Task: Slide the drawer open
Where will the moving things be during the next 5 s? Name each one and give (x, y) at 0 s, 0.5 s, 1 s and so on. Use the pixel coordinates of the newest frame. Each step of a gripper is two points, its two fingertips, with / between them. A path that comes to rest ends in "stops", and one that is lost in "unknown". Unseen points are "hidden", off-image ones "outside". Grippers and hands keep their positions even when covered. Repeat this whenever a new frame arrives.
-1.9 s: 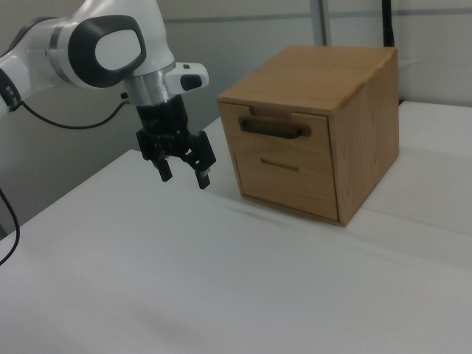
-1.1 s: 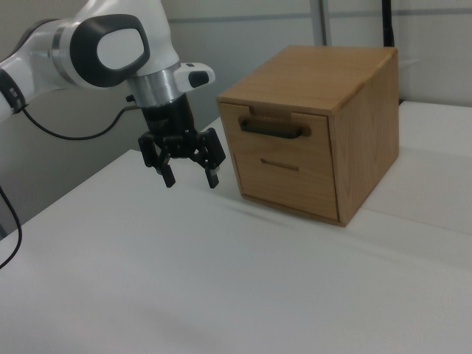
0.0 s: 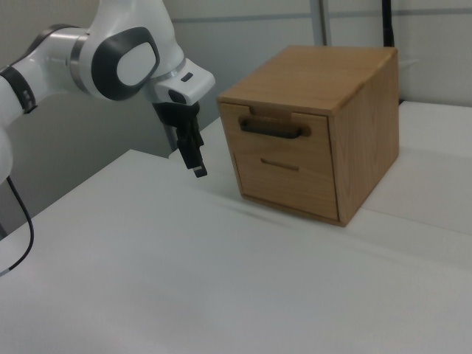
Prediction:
wooden drawer with black handle: (277, 139) (277, 139) (277, 139) (277, 139) (277, 139) (277, 139) (277, 139) (276, 140) (273, 143) (266, 150) (258, 158)
gripper: (202, 175)/(200, 148) (217, 168)/(219, 136) (248, 146)/(252, 111) (244, 145)/(255, 111) (254, 156)/(264, 123) (268, 157)/(275, 131) (273, 156)/(278, 136) (273, 145)/(274, 139) (269, 148)/(270, 145) (256, 158)/(258, 155) (233, 174)/(234, 172)

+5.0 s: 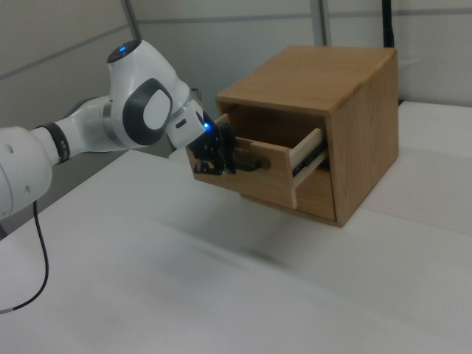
wooden drawer with black handle: (258, 157) (252, 164) (246, 169) (243, 172) stops
gripper: (234, 173)/(235, 171) (215, 187)/(216, 184) (204, 194)/(206, 191) (198, 199)/(199, 196) (180, 186)/(191, 164) (171, 191)/(177, 160) (172, 187)/(154, 169) (175, 194)/(143, 187) (175, 196)/(142, 191) (177, 197)/(144, 192) (179, 197)/(146, 192)

